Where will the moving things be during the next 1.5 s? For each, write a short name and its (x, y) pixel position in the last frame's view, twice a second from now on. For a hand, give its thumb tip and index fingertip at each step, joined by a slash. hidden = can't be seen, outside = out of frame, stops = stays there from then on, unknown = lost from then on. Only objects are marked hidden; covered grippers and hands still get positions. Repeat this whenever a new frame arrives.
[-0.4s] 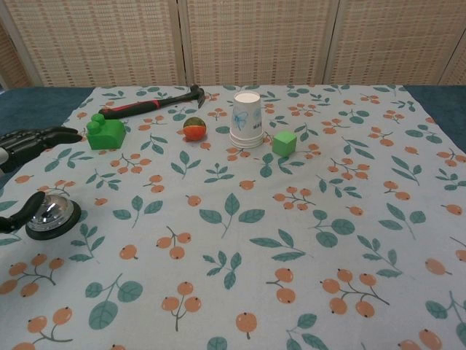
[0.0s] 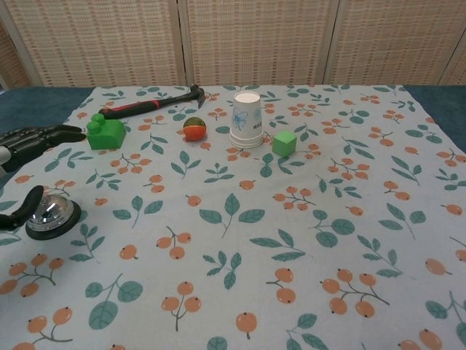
black and silver robot hand: (39, 189)/(83, 136) (50, 182)/(103, 152) (56, 195)/(102, 167) (60, 202)/(101, 176)

